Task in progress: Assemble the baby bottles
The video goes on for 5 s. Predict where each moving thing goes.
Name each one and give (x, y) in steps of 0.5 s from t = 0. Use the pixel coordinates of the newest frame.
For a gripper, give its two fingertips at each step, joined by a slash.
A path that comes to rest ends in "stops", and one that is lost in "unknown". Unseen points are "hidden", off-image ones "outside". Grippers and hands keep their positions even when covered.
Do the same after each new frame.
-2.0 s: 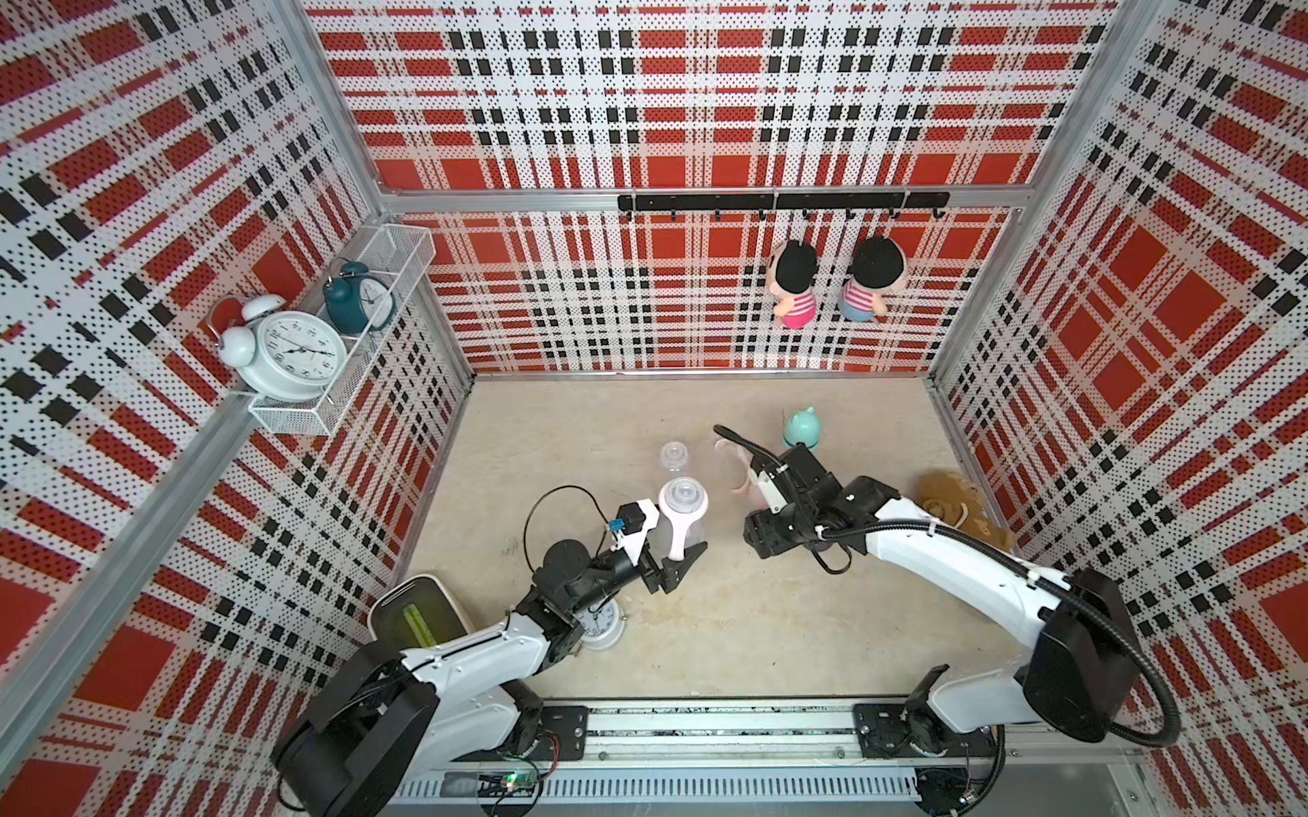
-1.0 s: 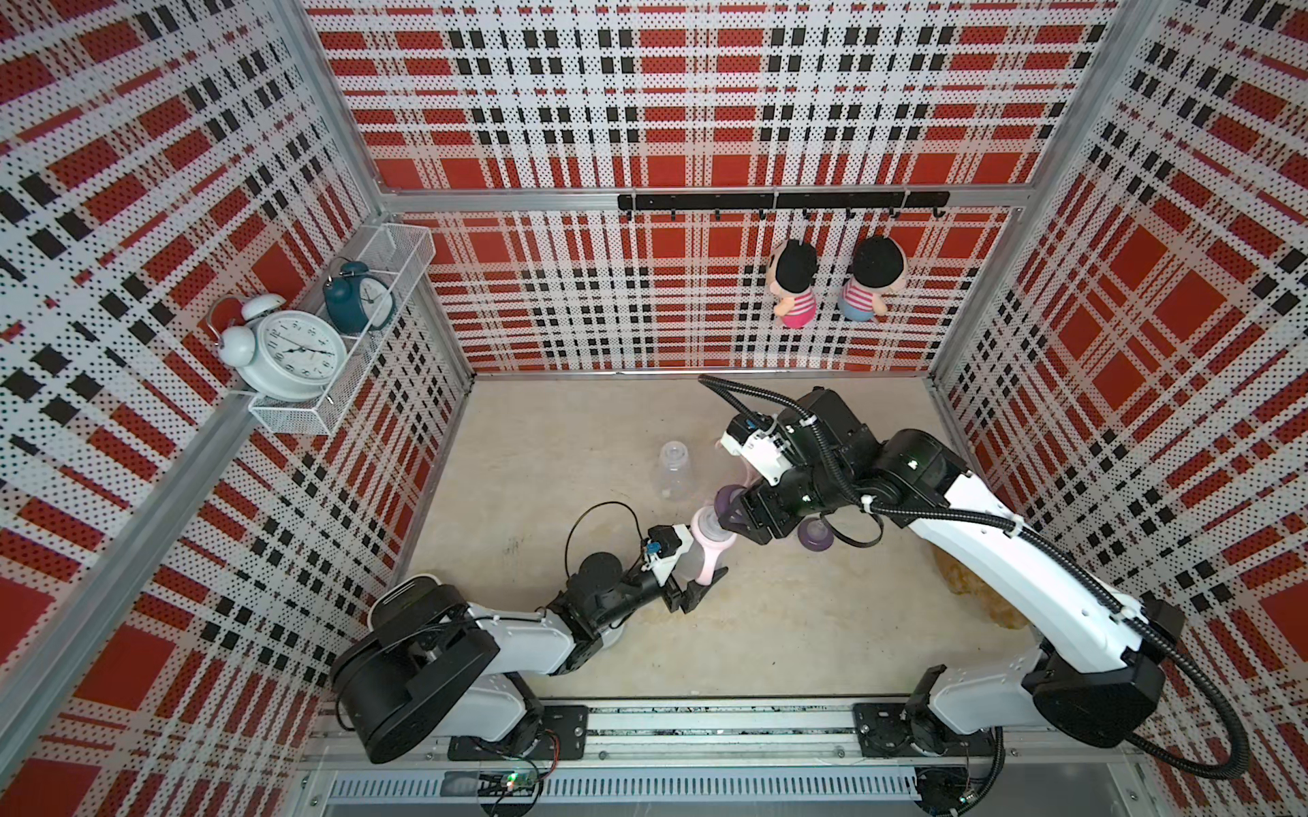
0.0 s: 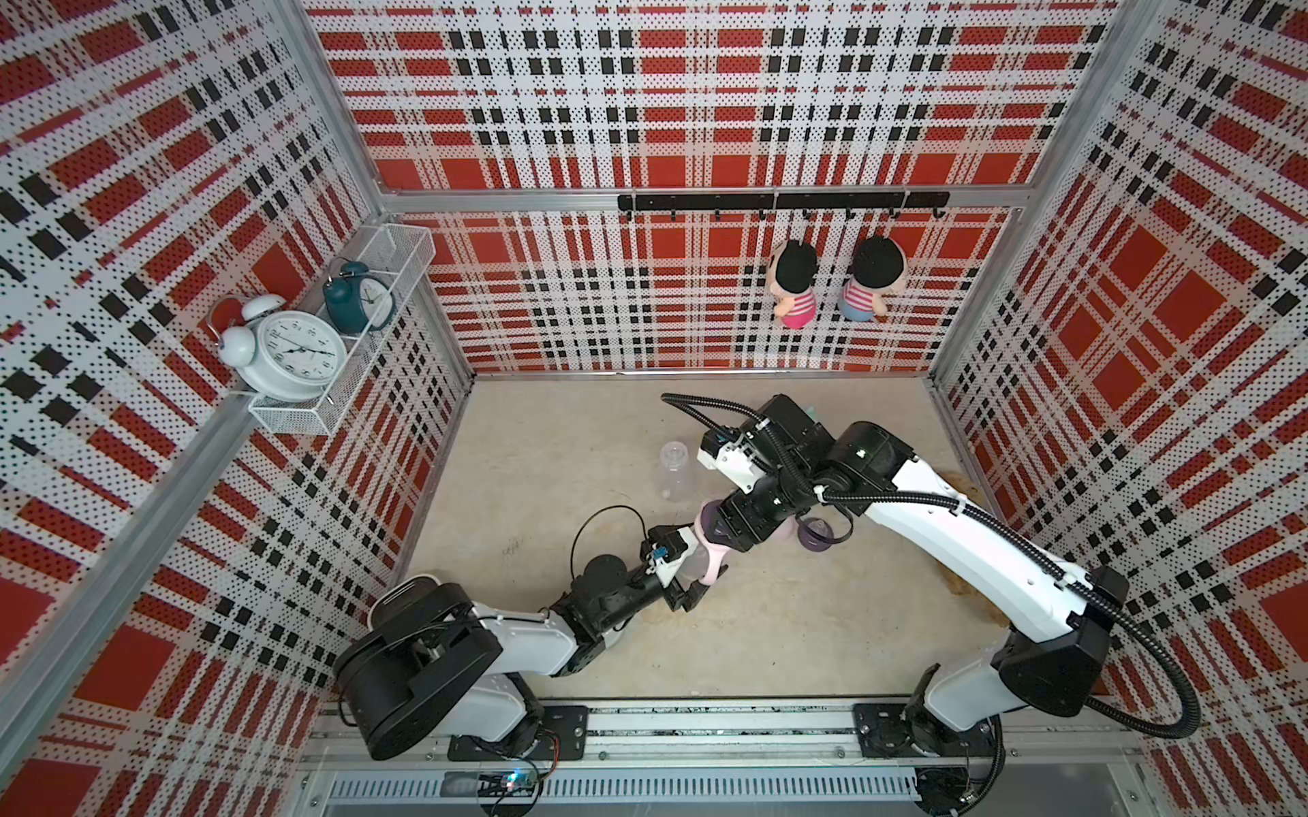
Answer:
purple nipple collar: (717, 519) (715, 519) (708, 514) (709, 509) (710, 508) (713, 507) (718, 505) (723, 504) (729, 503) (717, 493) (705, 491)
robot's left gripper: (699, 528)/(726, 567) (696, 527)/(724, 565) (684, 526)/(718, 557) (688, 523)/(718, 558) (693, 526)/(722, 561) (687, 525)/(723, 555) (686, 519)/(724, 546) (697, 508)/(734, 538) (709, 510)/(738, 547) (698, 504)/(727, 536) (697, 503)/(727, 536)
robot's right gripper: (709, 537)/(736, 513) (704, 533)/(734, 512) (690, 523)/(726, 518) (697, 514)/(732, 501) (697, 523)/(729, 506) (697, 516)/(735, 513) (694, 507)/(736, 506) (694, 498)/(743, 494) (721, 504)/(767, 485) (699, 505)/(742, 483) (684, 494)/(722, 473)

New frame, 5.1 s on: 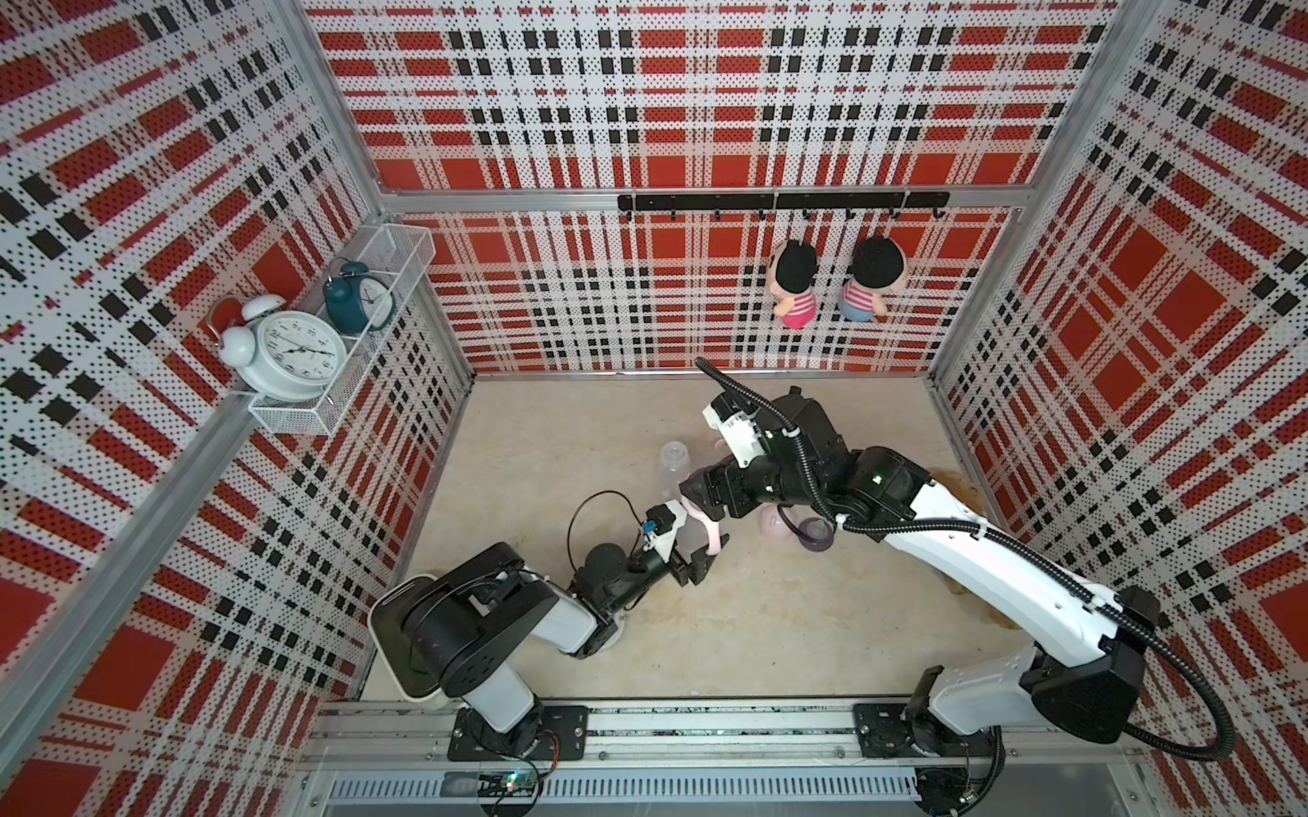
robot's left gripper: (697, 504)/(727, 536) (698, 508)/(727, 540) (699, 507)/(728, 540) (705, 511)/(731, 547) (711, 514)/(732, 554) stops
robot's right gripper: (681, 490)/(718, 468) (681, 502)/(715, 477) (680, 502)/(715, 473) (698, 495)/(736, 462) (712, 529)/(741, 492) (701, 524)/(727, 485) (702, 518)/(728, 480) (698, 526)/(721, 487) stops

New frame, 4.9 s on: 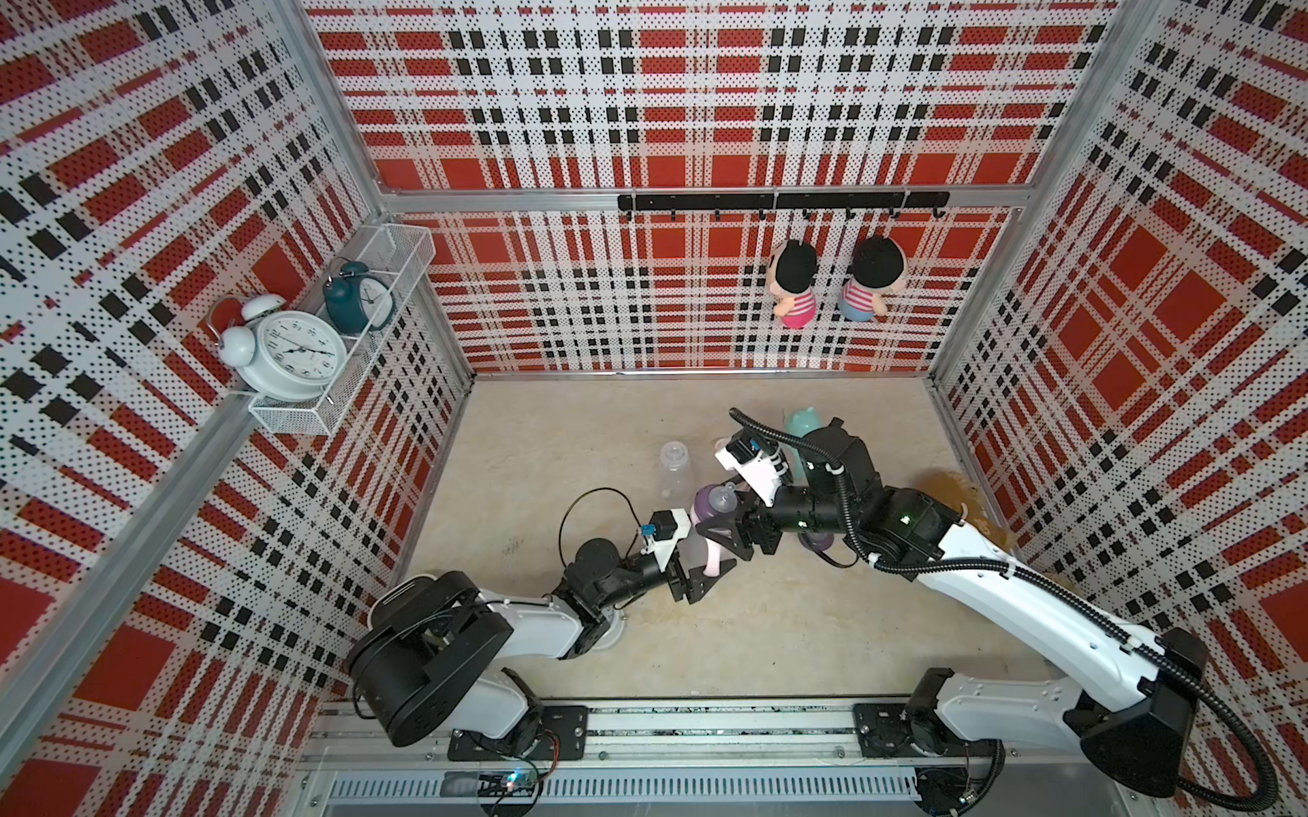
robot's right gripper: (698, 528)/(719, 491) (700, 528)/(722, 491) (701, 528)/(723, 492) (704, 526)/(724, 493) (707, 523)/(728, 492) (705, 521)/(728, 492) (707, 524)/(732, 494) (708, 521)/(734, 492) (707, 522)/(735, 490) (707, 516)/(738, 479) (713, 517)/(747, 482)

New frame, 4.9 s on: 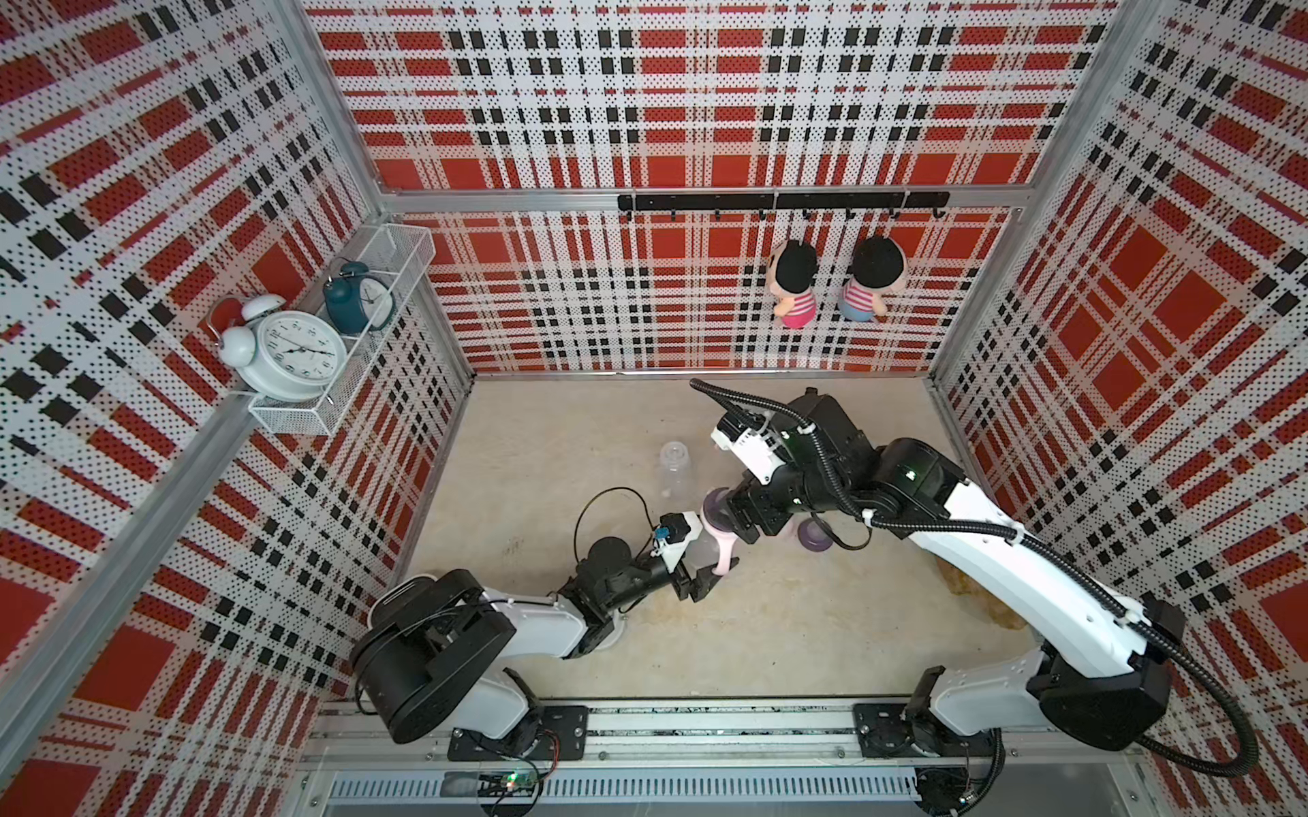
robot's left gripper: (714, 520)/(737, 560) (715, 522)/(738, 562) (714, 521)/(738, 561) (714, 521)/(738, 561) (714, 520)/(737, 561) (712, 519)/(738, 558) (697, 509)/(733, 541) (690, 503)/(729, 531) (711, 511)/(739, 548) (723, 526)/(743, 567) (722, 521)/(739, 562)
robot's right gripper: (711, 514)/(744, 479) (714, 521)/(749, 486) (712, 528)/(744, 493) (710, 527)/(742, 493) (711, 526)/(740, 494) (711, 525)/(739, 497) (705, 499)/(739, 484) (698, 476)/(745, 468) (725, 501)/(760, 476) (714, 510)/(743, 478) (712, 514)/(738, 479)

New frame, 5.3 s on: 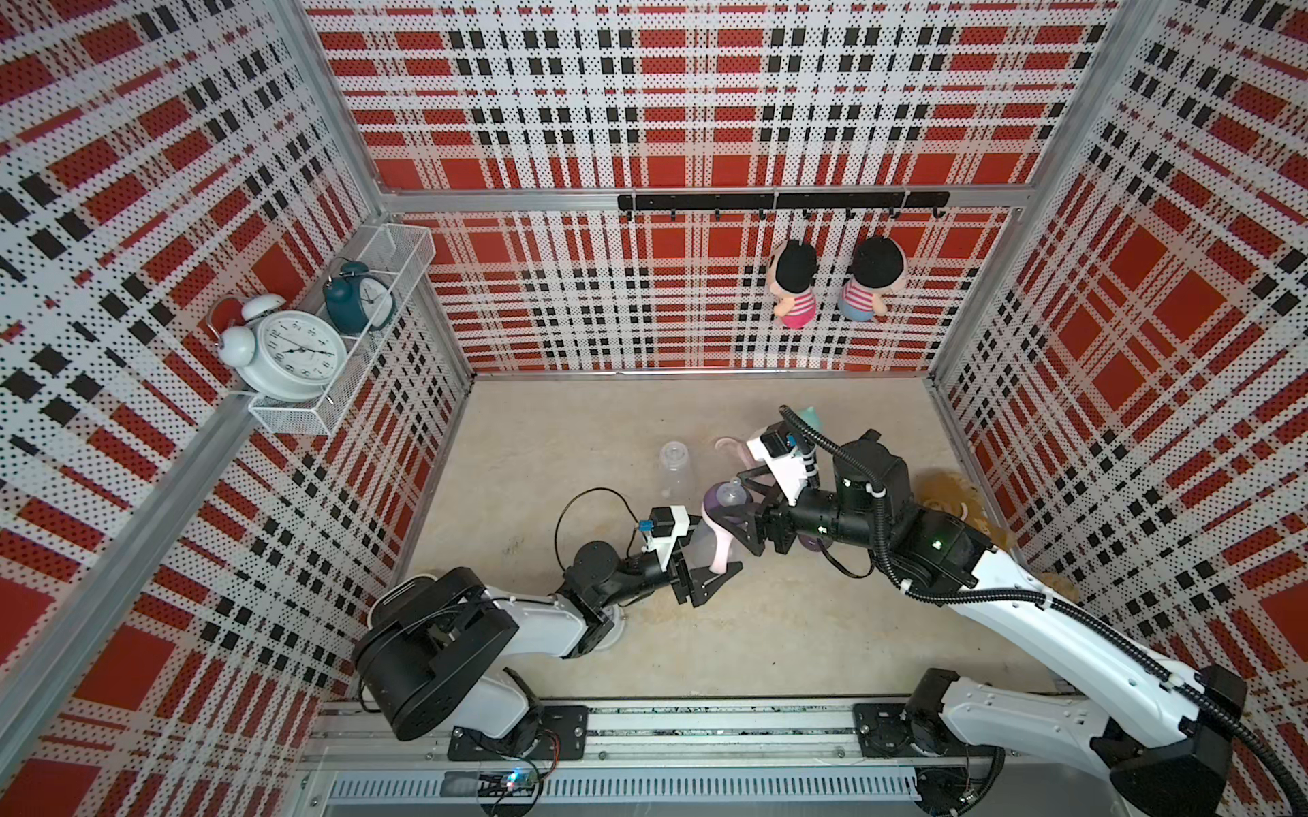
robot's left gripper: (722, 522)/(740, 563) (722, 522)/(739, 563) (721, 521)/(739, 561) (708, 505)/(738, 539) (693, 502)/(733, 527) (717, 507)/(743, 545) (730, 523)/(744, 566) (731, 524)/(744, 567) (724, 511)/(748, 549) (719, 506)/(753, 538) (715, 496)/(745, 530)
robot's right gripper: (711, 514)/(737, 480) (708, 516)/(733, 481) (709, 511)/(732, 481) (699, 494)/(729, 472) (693, 479)/(734, 472) (718, 496)/(752, 470) (712, 521)/(733, 487) (714, 517)/(734, 485) (712, 502)/(737, 477) (708, 480)/(746, 471) (709, 493)/(750, 466)

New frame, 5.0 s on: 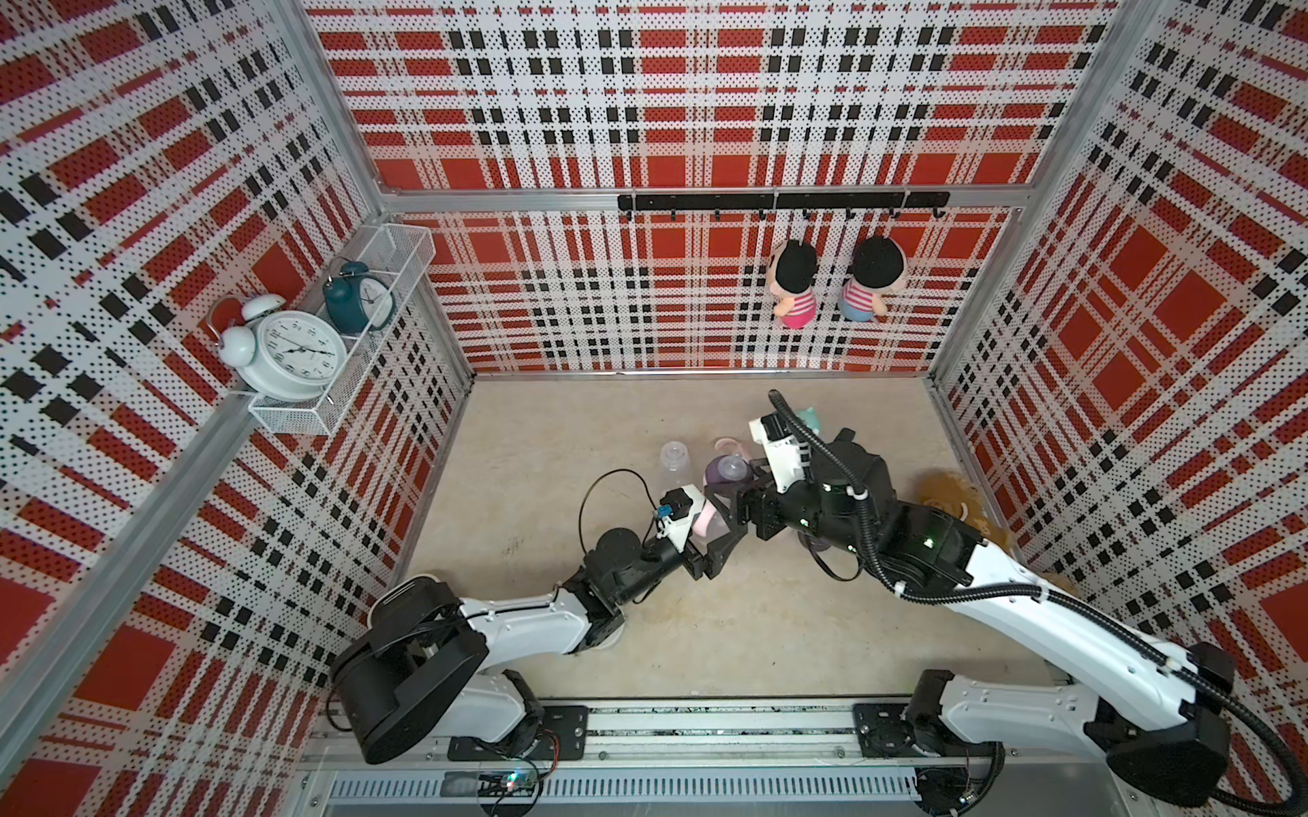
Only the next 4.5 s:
clear bottle with pink handles: (717, 513) (725, 536) (728, 542) (735, 524) (743, 507) (737, 515) stops
purple nipple collar: (728, 476) (741, 505) (744, 512) (752, 497) (756, 486) (743, 498) (731, 505) stops
robot's left gripper: (714, 495)/(745, 529) (735, 524)/(748, 568) (742, 533)/(747, 578) (735, 517)/(749, 566) (674, 482)/(711, 510) (638, 476)/(681, 495) (641, 481)/(684, 499) stops
robot's right gripper: (705, 492)/(748, 468) (734, 526)/(756, 484) (723, 537)/(735, 500) (726, 519)/(743, 490) (738, 492)/(766, 473) (724, 506)/(753, 491) (710, 512)/(739, 494) (707, 522)/(739, 500) (708, 517)/(749, 492) (755, 503)/(798, 491)

